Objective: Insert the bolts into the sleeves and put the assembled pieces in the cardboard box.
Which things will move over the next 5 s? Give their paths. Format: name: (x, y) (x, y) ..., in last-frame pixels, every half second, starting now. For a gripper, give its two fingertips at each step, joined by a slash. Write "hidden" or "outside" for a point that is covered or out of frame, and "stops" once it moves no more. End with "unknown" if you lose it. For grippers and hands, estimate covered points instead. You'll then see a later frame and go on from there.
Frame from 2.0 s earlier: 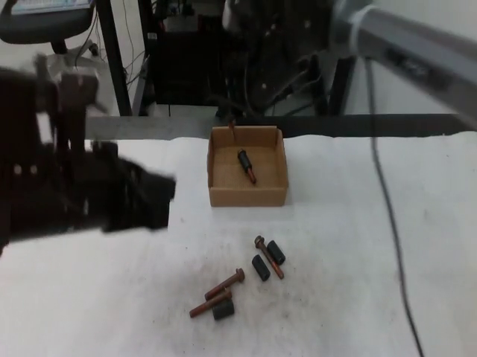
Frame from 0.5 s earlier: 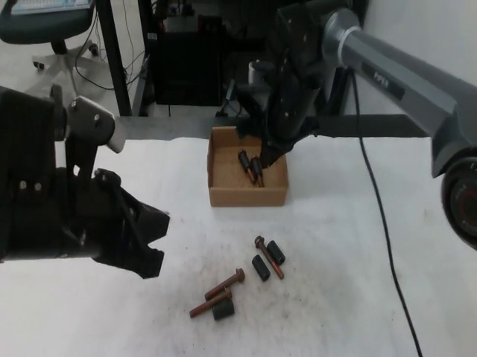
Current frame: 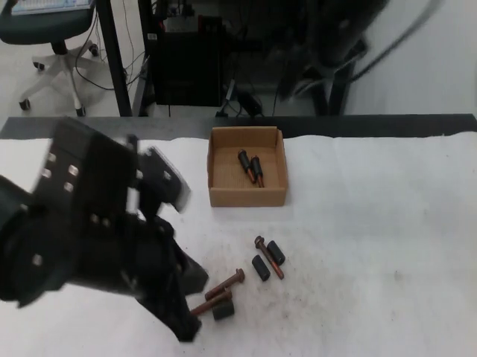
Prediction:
rusty bolt: (226, 284) (226, 284) (226, 284) (226, 284) (224, 282) (223, 281) (223, 281) (221, 275) (214, 150) (165, 216) (139, 238)
left gripper: (203, 275)/(204, 283) (238, 266)/(241, 274) (234, 267)/(241, 275) (228, 272)/(237, 281) (224, 274)/(233, 283) (223, 275)/(230, 284) (222, 276)/(228, 283) (221, 270)/(227, 277) (214, 136)/(219, 143) (169, 203)/(174, 212) (146, 221)/(151, 232)
right gripper: (287, 91)/(300, 85) (417, 309)/(419, 299) (436, 342)/(438, 328) (434, 346)/(436, 331) (433, 347)/(435, 332) (433, 347)/(435, 332) (433, 347)/(435, 332) (433, 347)/(435, 332) (403, 307)/(405, 296) (306, 228)/(310, 220) (256, 213)/(263, 207)

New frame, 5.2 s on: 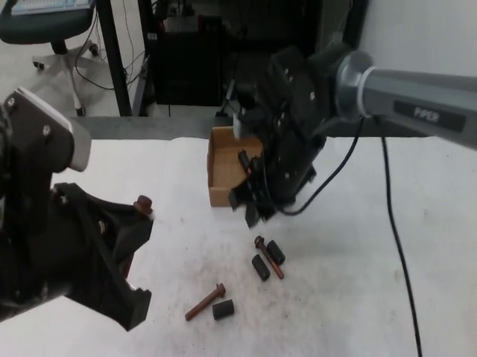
rusty bolt: (134, 236) (129, 240) (127, 242) (127, 242) (125, 228) (115, 156) (105, 84) (121, 34) (221, 66) (247, 71) (247, 82)
black sleeve: (261, 268) (261, 268) (261, 268) (261, 268) (259, 256) (250, 197) (241, 138) (240, 117) (260, 217) (242, 196) (244, 180)
left gripper: (143, 216)/(148, 228) (139, 219)/(143, 231) (136, 222)/(141, 234) (136, 222)/(141, 234) (133, 207)/(138, 219) (119, 134)/(126, 144) (105, 61)/(113, 69) (117, 8)/(127, 17) (222, 34)/(230, 49) (252, 48)/(260, 65) (253, 59)/(260, 75)
right gripper: (249, 225)/(257, 219) (251, 245)/(262, 240) (253, 264)/(265, 259) (255, 275)/(267, 269) (253, 263)/(265, 257) (244, 204)/(255, 195) (236, 145)/(244, 134) (235, 125)/(241, 111) (253, 235)/(258, 212) (232, 221)/(242, 192) (232, 204)/(243, 175)

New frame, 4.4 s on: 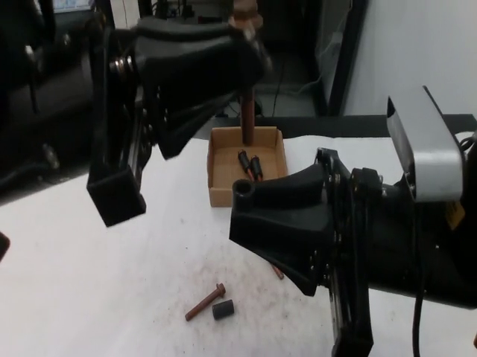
rusty bolt: (247, 68) (247, 80) (248, 91) (247, 111) (243, 155) (259, 172) (292, 151) (266, 109) (246, 149) (232, 181) (230, 187)
black sleeve: (242, 199) (243, 183) (244, 167) (245, 158) (243, 168) (259, 164) (291, 143) (264, 104) (245, 144) (227, 177) (224, 184)
left gripper: (252, 46)/(260, 62) (252, 57)/(260, 73) (253, 68)/(261, 83) (254, 86)/(261, 102) (256, 115)/(266, 143) (212, 76)/(228, 107) (128, 52)/(143, 59) (144, 268)/(144, 282) (137, 305)/(137, 316) (138, 303)/(138, 313) (157, 274)/(157, 283)
right gripper: (233, 224)/(241, 195) (232, 207)/(243, 178) (232, 191)/(244, 162) (231, 180)/(245, 151) (230, 187)/(244, 157) (249, 178)/(260, 154) (284, 150)/(291, 138) (260, 108)/(270, 101) (243, 140)/(255, 137) (240, 140)/(258, 136) (264, 111)/(280, 105)

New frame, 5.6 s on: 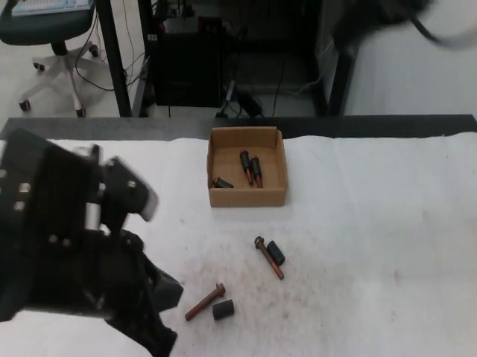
rusty bolt: (206, 302) (206, 302) (206, 302) (206, 302) (206, 302) (206, 302) (206, 302) (206, 303) (207, 303) (211, 276) (220, 143)
left gripper: (178, 287)/(178, 297) (201, 277)/(205, 287) (204, 280)/(211, 289) (207, 284)/(216, 291) (207, 289)/(217, 298) (206, 292)/(218, 302) (206, 293)/(219, 304) (206, 295)/(223, 307) (207, 295)/(220, 305) (212, 268)/(219, 276) (224, 129)/(231, 140)
right gripper: (335, 42)/(344, 34) (393, 320)/(396, 309) (392, 337)/(395, 325) (392, 351)/(394, 338) (392, 351)/(394, 338) (392, 351)/(394, 338) (392, 351)/(394, 338) (392, 351)/(394, 338) (392, 351)/(394, 338) (390, 346)/(391, 333) (378, 319)/(380, 308)

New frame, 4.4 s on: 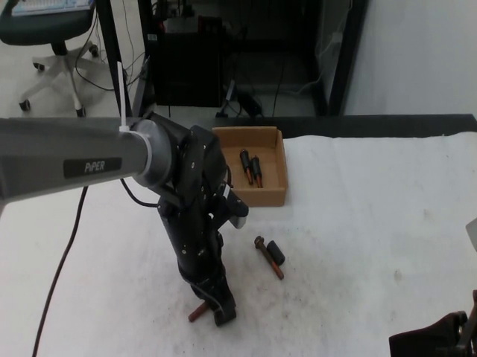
rusty bolt: (209, 303) (218, 170) (211, 41) (157, 133) (140, 145) (145, 159) (149, 174) (151, 179) stops
left gripper: (209, 296)/(217, 303) (221, 157)/(228, 167) (215, 22)/(222, 33) (155, 116)/(164, 128) (138, 131)/(149, 142) (143, 145)/(153, 156) (148, 158)/(158, 169) (151, 164)/(160, 175) stops
right gripper: (392, 351)/(394, 338) (380, 325)/(382, 313) (366, 298)/(367, 287) (344, 253)/(346, 242) (308, 207)/(311, 199) (292, 224)/(297, 218) (277, 241)/(284, 237) (272, 250)/(282, 245) (276, 255)/(288, 248) stops

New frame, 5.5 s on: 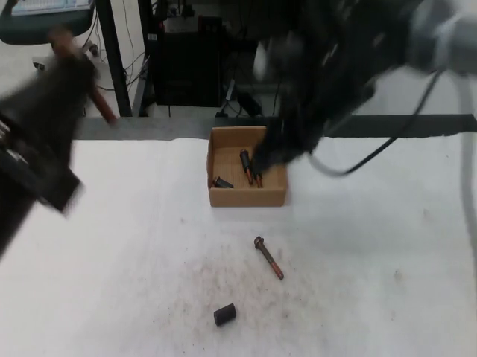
rusty bolt: (84, 75) (180, 70) (215, 0) (220, 2) (253, 39) (262, 49) (262, 51) (260, 65) (273, 77) (267, 142) (267, 158)
black sleeve: (262, 158) (288, 150) (271, 165) (273, 150) (269, 153) (269, 145) (269, 140) (268, 144) (270, 140) (267, 163) (267, 157)
left gripper: (79, 60)/(91, 70) (180, 51)/(189, 63) outside outside (266, 23)/(275, 36) (266, 24)/(275, 36) (266, 25)/(275, 37) (265, 42)/(273, 55) (279, 51)/(285, 65) (276, 123)/(282, 142) (272, 136)/(279, 167)
right gripper: (256, 163)/(268, 155) (282, 164)/(288, 144) (262, 181)/(271, 157) (264, 170)/(274, 142) (260, 173)/(270, 146) (260, 166)/(270, 138) (260, 161)/(271, 133) (259, 164)/(269, 137) (261, 161)/(271, 132) (258, 184)/(268, 157) (260, 179)/(270, 152)

